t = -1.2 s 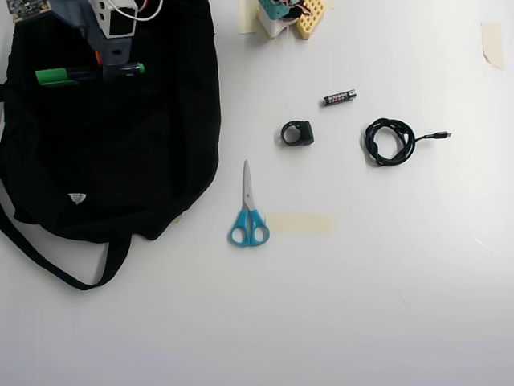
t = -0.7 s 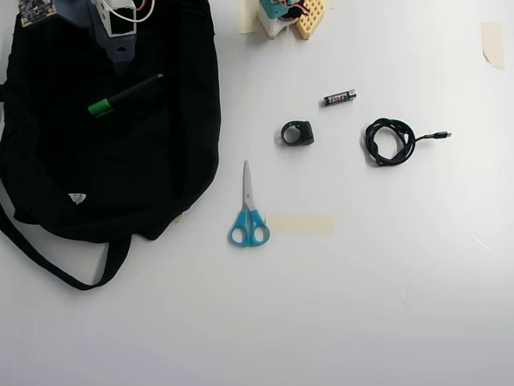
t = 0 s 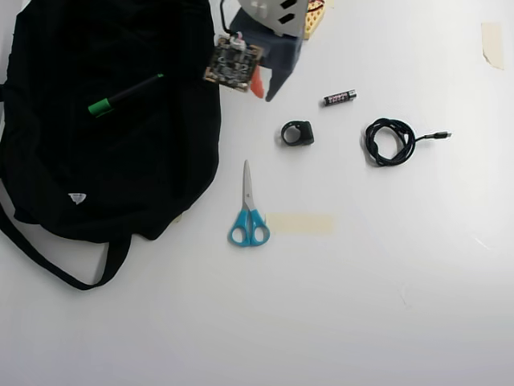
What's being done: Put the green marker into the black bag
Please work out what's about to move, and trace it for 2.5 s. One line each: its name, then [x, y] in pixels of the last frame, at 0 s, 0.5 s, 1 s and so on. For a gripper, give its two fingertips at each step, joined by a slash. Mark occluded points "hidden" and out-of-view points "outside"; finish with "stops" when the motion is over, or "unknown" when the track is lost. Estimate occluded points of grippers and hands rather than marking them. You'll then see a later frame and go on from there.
gripper: [270, 111]/[270, 112] [298, 98]/[298, 98] [303, 82]/[303, 82] [303, 83]/[303, 83] [302, 88]/[302, 88] [300, 92]/[300, 92]

